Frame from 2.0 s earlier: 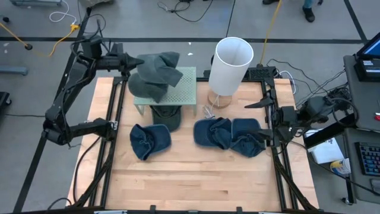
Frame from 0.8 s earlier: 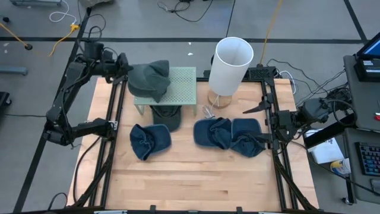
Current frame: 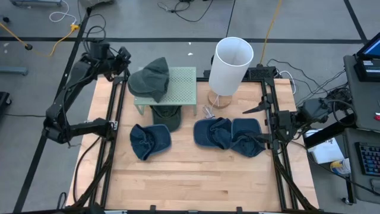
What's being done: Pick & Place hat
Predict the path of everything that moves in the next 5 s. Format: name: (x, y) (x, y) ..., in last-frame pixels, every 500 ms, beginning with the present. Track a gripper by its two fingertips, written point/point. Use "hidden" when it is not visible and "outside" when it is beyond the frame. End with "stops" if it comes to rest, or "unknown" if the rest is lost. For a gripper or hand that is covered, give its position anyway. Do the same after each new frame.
blue baseball cap: (150, 141) (150, 141) (150, 141) (150, 141) (150, 141) (150, 141) (150, 141) (150, 141) (150, 144) (154, 158) (157, 161)
robot's left gripper: (128, 65)/(130, 61) (145, 57)/(147, 54) (158, 76)/(161, 74) (158, 74)/(160, 73) (164, 113)/(166, 114) (149, 126)/(153, 127) (145, 123)/(148, 127) (145, 124)/(147, 129) (142, 124)/(147, 133) (149, 148)/(150, 153) (154, 140)/(159, 143)
robot's right gripper: (245, 133)/(243, 113) (242, 136)/(239, 118) (240, 138)/(237, 120) (239, 138)/(237, 120) (239, 138)/(237, 120) (235, 141)/(233, 123) (233, 143)/(231, 125) stops

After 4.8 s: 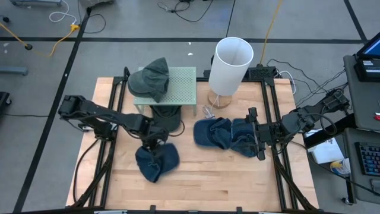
green baseball cap: (166, 116) (166, 116) (166, 116) (168, 117) (173, 120) (178, 124) (181, 144) (179, 130) (175, 107) (176, 96) (179, 93)
robot's left gripper: (153, 147)/(155, 150) (152, 133)/(162, 134) (146, 127)/(157, 125) (151, 122)/(160, 121) (157, 126)/(160, 125) (170, 133)/(170, 133) (170, 153)/(170, 153) (153, 147)/(153, 147) (154, 121)/(154, 121) (158, 107)/(158, 107) (164, 108)/(164, 108)
robot's right gripper: (234, 145)/(231, 128) (234, 145)/(231, 128) (234, 145)/(231, 128) (233, 144)/(231, 127) (234, 143)/(232, 124) (234, 142)/(232, 124) (230, 143)/(226, 128) (217, 133)/(214, 136) (207, 141)/(207, 137) (199, 131)/(203, 117) (187, 123)/(195, 110)

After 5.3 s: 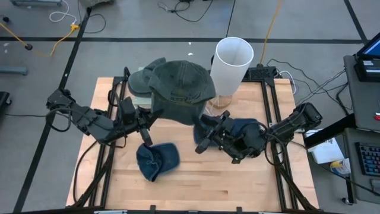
green baseball cap: (181, 91) (197, 94) (212, 97) (212, 107) (200, 122) (190, 133) (182, 131) (174, 129) (162, 112) (148, 91) (141, 75)
robot's left gripper: (163, 108)/(164, 110) (157, 112)/(158, 120) (144, 103)/(138, 111) (158, 100)/(156, 107) (179, 116)/(177, 123) (177, 121)/(176, 127) (175, 130)/(175, 130) (173, 123)/(173, 123) (152, 101)/(152, 101) (137, 75)/(137, 75) (132, 62)/(132, 62)
robot's right gripper: (193, 115)/(196, 112) (212, 108)/(212, 108) (244, 103)/(244, 103) (228, 109)/(228, 109) (212, 122)/(212, 122) (215, 128)/(215, 128) (216, 129)/(216, 129) (219, 138)/(219, 134) (228, 148)/(224, 140) stops

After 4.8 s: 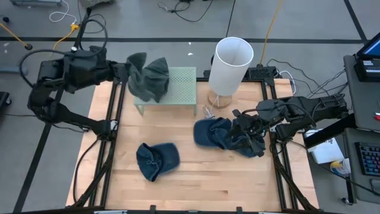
green baseball cap: (141, 78) (142, 72) (130, 64) (137, 71) (145, 73) (147, 73) stops
robot's left gripper: (131, 64)/(131, 64) (135, 59)/(135, 59) (120, 48)/(120, 48) (132, 48)/(132, 48) (148, 56)/(148, 56) (159, 66)/(159, 66) (162, 72)/(164, 73) (157, 72)/(167, 76) (158, 93)/(167, 100) (153, 112)/(158, 121) (150, 123)/(152, 136)
robot's right gripper: (229, 149)/(224, 139) (231, 148)/(226, 139) (230, 146)/(226, 136) (229, 145)/(225, 135) (229, 145)/(225, 135) (229, 145)/(225, 135) (229, 145)/(225, 135) (228, 144)/(225, 135) (236, 144)/(237, 137) (246, 130)/(253, 127) (252, 127)/(260, 124)

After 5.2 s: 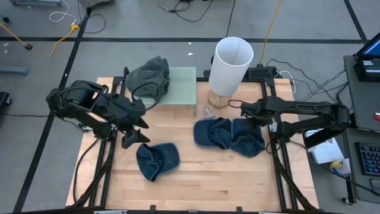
blue baseball cap: (247, 137) (247, 138) (249, 141) (249, 133) (236, 133) (220, 139) (222, 143) (223, 147) (222, 147) stops
robot's left gripper: (149, 128)/(150, 140) (144, 131)/(145, 145) (139, 137)/(139, 151) (138, 139)/(138, 151) (138, 139)/(139, 151) (143, 139)/(146, 149) (161, 135)/(160, 142) (172, 119)/(166, 121) (188, 129)/(180, 130) (187, 126)/(179, 125) (182, 129)/(179, 128)
robot's right gripper: (255, 125)/(263, 123) (254, 127)/(261, 125) (260, 128)/(260, 128) (261, 119)/(261, 119) (247, 119)/(247, 119) (220, 122)/(220, 122) (227, 123)/(227, 123) (247, 122)/(247, 122) stops

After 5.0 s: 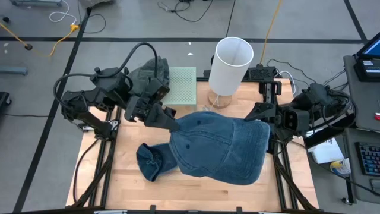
blue baseball cap: (220, 147) (205, 131) (170, 110) (169, 95) (177, 75) (180, 77) (180, 81) stops
robot's left gripper: (182, 129)/(179, 128) (177, 119)/(177, 119) (161, 95)/(161, 95) (165, 82)/(165, 82) (176, 60)/(176, 60) (177, 66)/(177, 66) (172, 68)/(172, 68) (168, 69)/(169, 70) (161, 60)/(167, 66) (159, 62)/(166, 70) (162, 93)/(163, 104)
robot's right gripper: (247, 121)/(247, 120) (237, 134)/(235, 123) (240, 142)/(239, 132) (243, 139)/(242, 129) (243, 139)/(242, 129) (243, 139)/(242, 129) (243, 139)/(242, 129) (243, 139)/(242, 129) (243, 139)/(242, 128) (242, 134)/(241, 124) (229, 128)/(230, 119)

